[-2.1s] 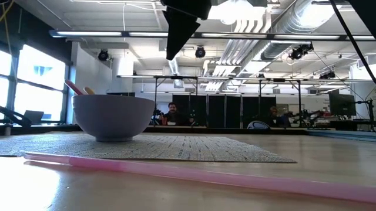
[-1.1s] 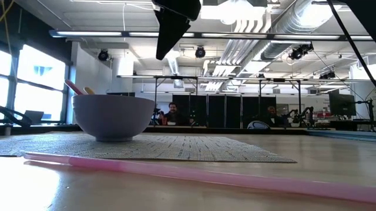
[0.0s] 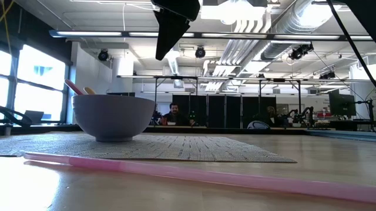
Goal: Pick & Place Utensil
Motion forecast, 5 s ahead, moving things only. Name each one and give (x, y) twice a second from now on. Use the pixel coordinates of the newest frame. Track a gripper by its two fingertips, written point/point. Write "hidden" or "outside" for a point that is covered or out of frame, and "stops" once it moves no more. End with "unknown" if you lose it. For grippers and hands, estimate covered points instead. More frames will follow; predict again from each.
robot's left gripper: outside outside outside outside (16, 64)/(15, 64) (25, 70)/(12, 66) (13, 43)/outside outside outside outside outside
robot's right gripper: (158, 60)/(159, 59) (158, 60)/(159, 59) (152, 61)/(153, 61) (138, 82)/(139, 82) (141, 85)/(143, 85) (142, 85)/(145, 85) (122, 75)/(126, 75) (77, 66)/(82, 68) (24, 61)/(56, 74) outside/(30, 79) outside/(27, 80)

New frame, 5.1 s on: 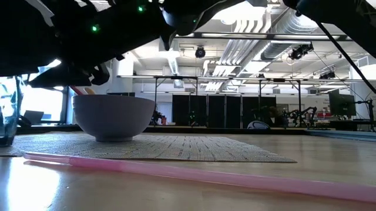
blue faceted drinking glass: (2, 98) (7, 95) (10, 97) (12, 99) (14, 101) (13, 97) (13, 76) (51, 64) (114, 62) (177, 61) (207, 98)
robot's left gripper: outside outside outside outside (4, 76)/outside (6, 87)/outside (8, 86)/outside outside outside outside outside
robot's right gripper: outside/(29, 81) outside/(29, 82) outside/(31, 84) outside/(43, 58) outside/(44, 90) outside/(37, 83) outside/(36, 76) (49, 29)/(89, 39) (104, 34)/(134, 33) (174, 53)/(199, 43) (196, 96)/(220, 86)

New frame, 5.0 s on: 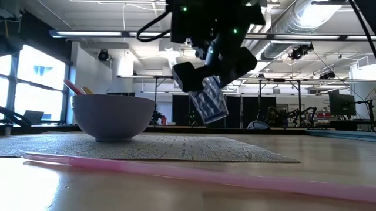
blue faceted drinking glass: (207, 98) (196, 112) stops
pink plastic straw: (206, 176) (206, 176) (206, 176) (206, 176) (206, 176) (206, 176) (195, 170) (174, 108) (150, 55) (140, 36) (181, 38)
robot's left gripper: outside (9, 78)/outside (18, 74)/(1, 71) (16, 75)/outside (15, 73)/outside (12, 74)/outside outside outside outside outside outside
robot's right gripper: (196, 96)/(220, 86) (186, 107)/(210, 108) (184, 111)/(209, 110) (204, 101)/(227, 105) (167, 52)/(186, 74) (71, 131)/(114, 132) (100, 169)/(111, 164) (107, 150)/(110, 150) outside (106, 12)/(106, 12) (177, 12)/(177, 12)

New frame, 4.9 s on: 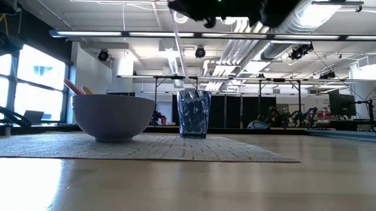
pink plastic straw: (177, 32) (196, 62) (199, 73) (214, 80) stops
robot's left gripper: outside outside outside outside outside outside outside (13, 65)/outside (61, 21)/(41, 13) outside outside
robot's right gripper: (166, 5)/(166, 5) (188, 37)/(189, 37) (209, 38)/(214, 40) (245, 11)/(244, 21) outside/(251, 4) outside/(265, 12) (313, 11)/(299, 23) (304, 50)/(294, 59) stops

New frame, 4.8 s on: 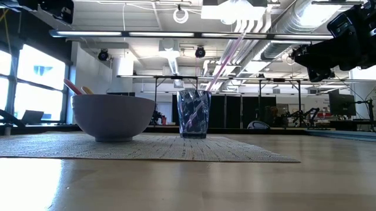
robot's left gripper: outside (81, 14)/(70, 4) (86, 24)/(75, 15) (88, 34)/(77, 27) (87, 44)/(76, 37) (87, 44)/(76, 37) (87, 44)/(76, 37) (87, 45)/(76, 37) (87, 50)/(77, 43) stops

